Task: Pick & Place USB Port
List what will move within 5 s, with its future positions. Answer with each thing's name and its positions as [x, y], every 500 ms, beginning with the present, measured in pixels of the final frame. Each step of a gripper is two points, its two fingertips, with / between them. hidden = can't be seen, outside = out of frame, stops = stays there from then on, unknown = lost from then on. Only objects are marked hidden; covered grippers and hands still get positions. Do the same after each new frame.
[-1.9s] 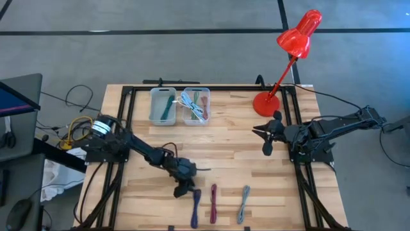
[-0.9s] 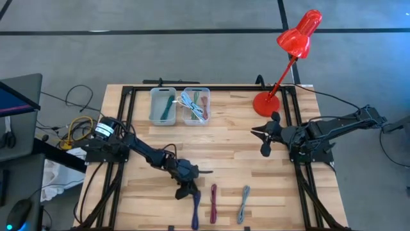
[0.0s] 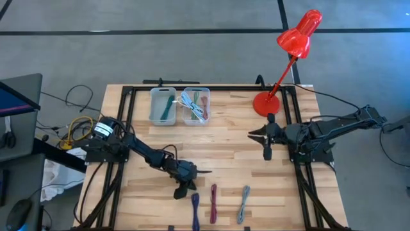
robot's left gripper: [194, 189]/[194, 189] [191, 180]/[191, 180] [191, 180]/[191, 180] [192, 180]/[191, 180] [188, 194]/[187, 194] [192, 201]/[192, 201] [197, 198]/[195, 203] [195, 193]/[192, 199] stops

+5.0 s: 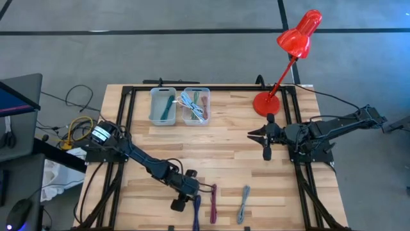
dark blue cable: [197, 213] [199, 214] [204, 200] [204, 178] [193, 142] [173, 112] [160, 110] [153, 109] stops
robot's left gripper: [195, 195]/[193, 200] [197, 197]/[196, 202] [200, 192]/[200, 192] [202, 166]/[202, 166] [185, 130]/[185, 130] [161, 101]/[161, 101] [145, 94]/[145, 94] [146, 100]/[146, 100] [148, 97]/[149, 99] [161, 99]/[164, 103] [181, 141]/[181, 143]
robot's right gripper: [247, 136]/[248, 134] [247, 136]/[248, 134] [247, 136]/[248, 134] [248, 136]/[248, 134] [248, 136]/[248, 134] [248, 137]/[248, 134] [248, 137]/[248, 134] [248, 136]/[248, 134] [248, 136]/[248, 134] [247, 136]/[248, 134] [247, 145]/[247, 143]

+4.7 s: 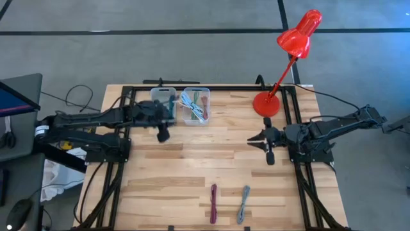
maroon cable: [213, 204] [213, 204] [213, 204] [213, 204] [212, 205] [202, 197] [192, 177] [192, 156] [193, 146] [192, 141] [189, 139]
robot's left gripper: [174, 118]/[175, 121] [185, 151]/[185, 153] [184, 148]/[184, 150] [175, 134]/[176, 136] [174, 132]/[175, 134] [173, 129]/[173, 131] [167, 128]/[167, 130] [174, 134]/[174, 139] [175, 137]/[175, 145] stops
robot's right gripper: [247, 143]/[247, 140] [243, 150]/[242, 148] [230, 173]/[230, 171] [221, 185]/[219, 180] [217, 194]/[213, 186] [212, 187]/[211, 187] [205, 173]/[205, 173] [206, 154]/[206, 153] [208, 142]/[208, 141] [208, 139]/[208, 139] [204, 138]/[204, 137]

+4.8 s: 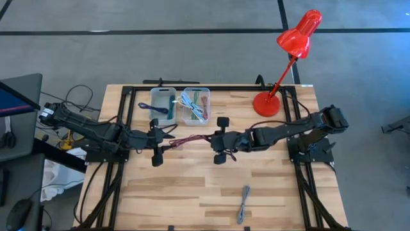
maroon cable: [190, 139] [189, 139] [186, 135] [178, 119] [164, 102] [160, 104] [168, 108] stops
gray cable: [243, 205] [243, 205] [243, 205] [243, 205] [243, 205] [243, 205] [243, 205] [243, 205] [243, 205] [235, 197] [227, 189]
robot's left gripper: [175, 137]/[176, 145] [175, 140]/[175, 141] [174, 133]/[174, 134] [169, 121]/[169, 121] [155, 106]/[155, 106] [149, 112]/[149, 113] [149, 110]/[153, 113] [176, 123]/[178, 128] [181, 131]/[182, 136] stops
robot's right gripper: [205, 137]/[205, 137] [204, 137]/[204, 137] [204, 140]/[204, 137] [215, 150]/[215, 145] [232, 162]/[231, 156] [235, 161]/[235, 155] [235, 160]/[235, 155] [244, 163]/[244, 158] [247, 182]/[246, 177] [249, 195]/[245, 186] [243, 189]/[243, 189]

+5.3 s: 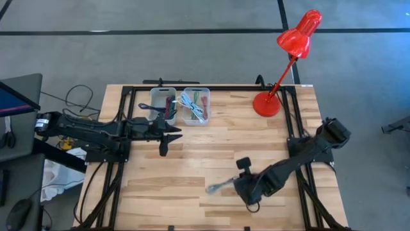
gray cable: [222, 184] [209, 159] [202, 140] [197, 135] [192, 136] [191, 136] [190, 135] [189, 134] stops
robot's left gripper: [182, 131]/[182, 135] [183, 133]/[183, 138] [184, 136]/[183, 142] [184, 134]/[183, 142] [184, 133]/[183, 141] [187, 135]/[187, 139] stops
robot's right gripper: [238, 180]/[238, 180] [224, 158]/[224, 158] [216, 143]/[216, 143] [211, 139]/[211, 139] [205, 139]/[205, 139] [203, 141]/[203, 141] [203, 140]/[203, 140] [199, 138]/[199, 138] [198, 141]/[198, 141] [197, 146]/[197, 146] [197, 146]/[196, 146]

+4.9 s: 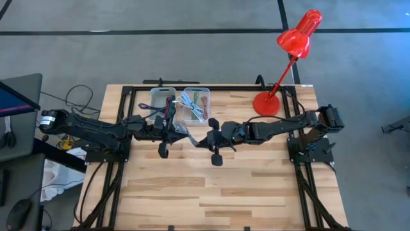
gray cable: [187, 135] [183, 130] [168, 119] [162, 114] [157, 109] [162, 107] [167, 108] stops
robot's left gripper: [189, 133]/[189, 134] [185, 129]/[185, 129] [173, 121]/[173, 122] [161, 105]/[161, 105] [158, 104]/[159, 104] [156, 102]/[160, 105] [164, 107]/[167, 111] [168, 115]/[168, 118] [169, 126]/[169, 127] [168, 129]/[168, 129] [169, 134]/[169, 134]
robot's right gripper: [197, 146]/[197, 146] [204, 152]/[203, 148] [217, 157]/[216, 153] [238, 170]/[237, 166] [246, 177]/[245, 172] [245, 173]/[244, 169] [249, 169]/[250, 165] [265, 153]/[266, 149] [256, 148]/[257, 144] [260, 135]/[260, 133] [250, 131]/[250, 129]

